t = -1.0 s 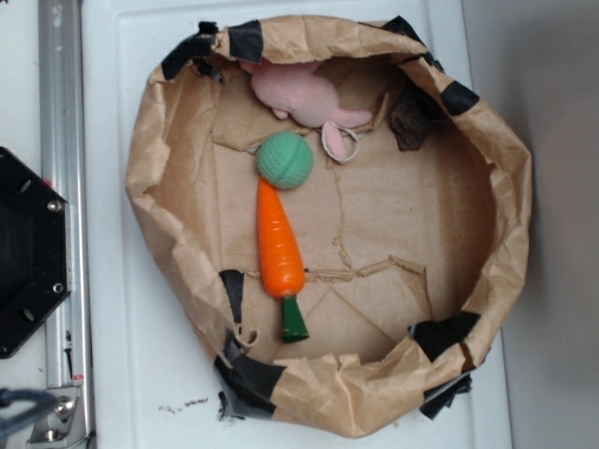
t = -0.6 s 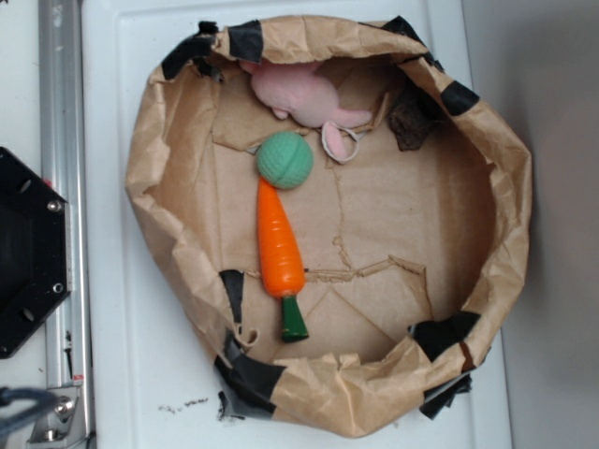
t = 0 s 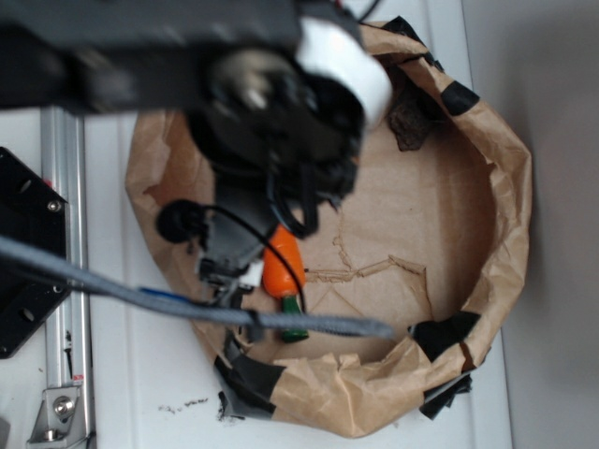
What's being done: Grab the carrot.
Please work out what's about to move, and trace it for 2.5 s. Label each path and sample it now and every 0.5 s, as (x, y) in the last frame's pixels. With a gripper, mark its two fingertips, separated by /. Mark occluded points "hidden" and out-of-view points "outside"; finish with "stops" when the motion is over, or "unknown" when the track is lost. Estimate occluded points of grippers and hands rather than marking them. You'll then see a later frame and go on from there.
orange toy carrot: (282, 257) (282, 257) (283, 253) (311, 264) hidden (301, 217)
black robot gripper: (251, 273)/(326, 204) (260, 272)/(321, 223) (253, 268)/(309, 236) (278, 290)/(305, 236) (312, 301)/(330, 240) (315, 262)/(309, 199)

